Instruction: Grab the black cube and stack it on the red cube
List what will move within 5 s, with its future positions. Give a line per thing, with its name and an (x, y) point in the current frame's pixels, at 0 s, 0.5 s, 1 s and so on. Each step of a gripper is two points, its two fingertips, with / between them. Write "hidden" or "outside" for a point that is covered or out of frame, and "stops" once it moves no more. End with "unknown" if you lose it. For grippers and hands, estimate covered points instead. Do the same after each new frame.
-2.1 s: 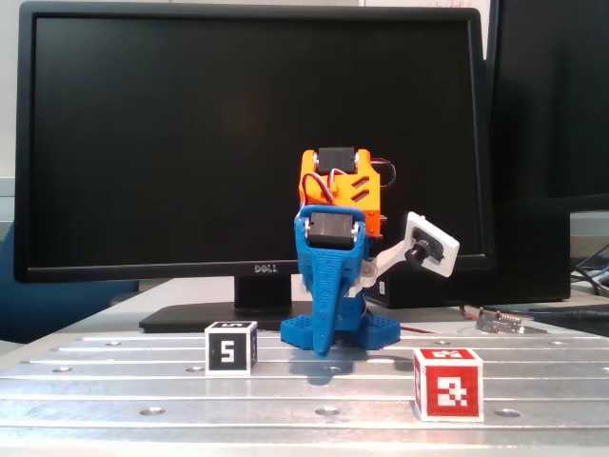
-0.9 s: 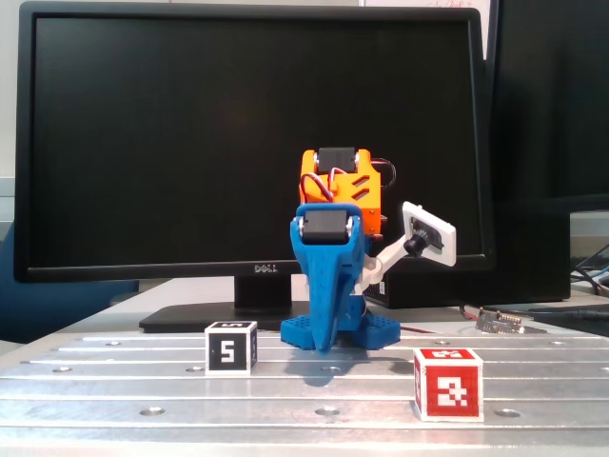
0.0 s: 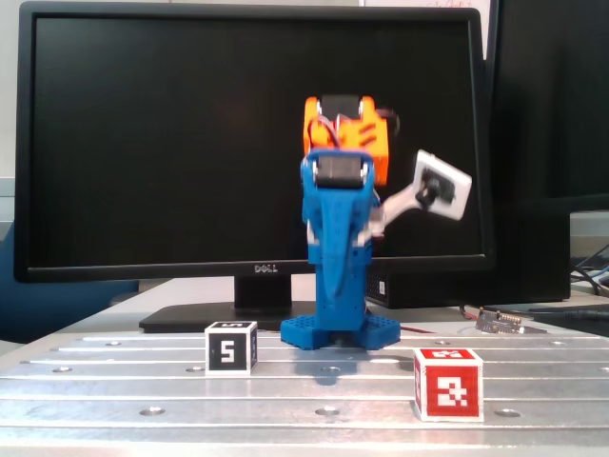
blue robot gripper: (332, 297)/(333, 295) (265, 279)/(268, 276) (216, 280)/(220, 277) (233, 306)/(238, 302) (233, 309)/(238, 306) (230, 318)/(238, 312) (228, 327)/(239, 319) (226, 337)/(239, 328) (227, 353)/(239, 344) (229, 362)/(239, 353) (231, 361)/(238, 354)

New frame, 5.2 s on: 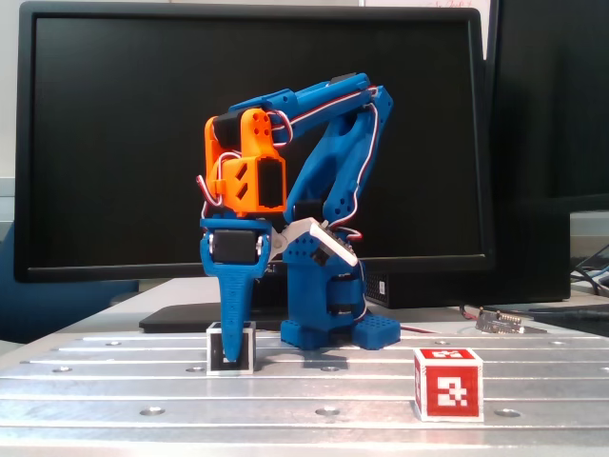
black cube: (231, 348) (231, 348) (229, 320) (248, 293) (310, 271) (372, 268) (413, 281) (454, 294) (451, 304) (448, 314) (447, 319)
blue robot gripper: (231, 361)/(238, 354) (231, 361)/(238, 354) (230, 331)/(235, 325) (253, 303)/(250, 297) (320, 282)/(306, 276) (383, 280)/(366, 274) (423, 294)/(407, 286) (463, 308)/(447, 299) (460, 318)/(445, 308) (457, 329)/(442, 318) (455, 334)/(441, 322)

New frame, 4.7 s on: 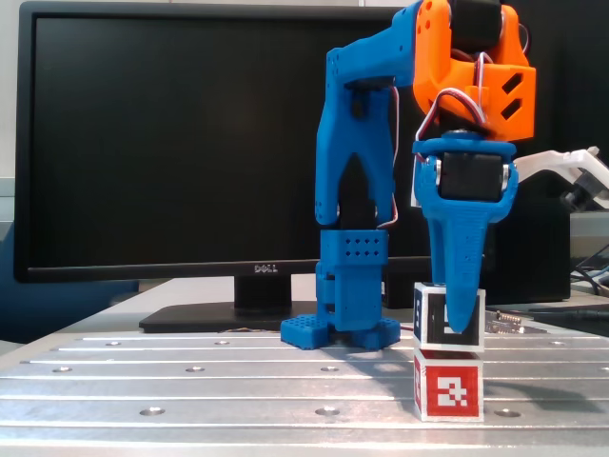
blue robot gripper: (459, 331)/(443, 320) (453, 336)/(439, 324) (453, 336)/(439, 324) (455, 338)/(440, 325) (457, 339)/(441, 327) (459, 341)/(442, 328) (449, 312)/(433, 303) (439, 284)/(423, 278) (429, 255)/(414, 253) (343, 252)/(342, 250) (319, 273)/(320, 271)

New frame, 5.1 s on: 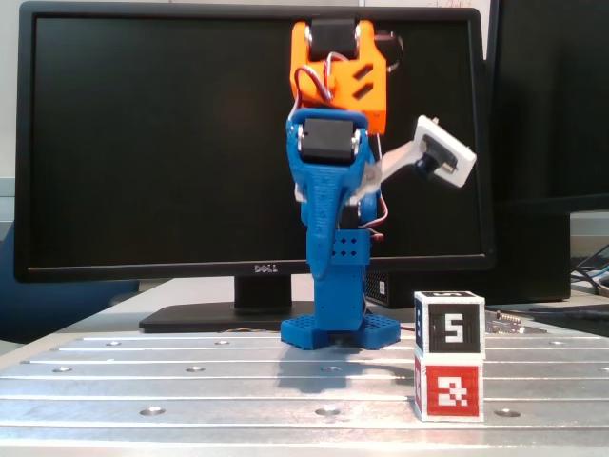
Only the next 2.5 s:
blue robot gripper: (317, 278)/(319, 276) (311, 293)/(314, 291) (314, 307)/(316, 306) (317, 337)/(319, 335) (319, 353)/(321, 350) (321, 354)/(323, 350)

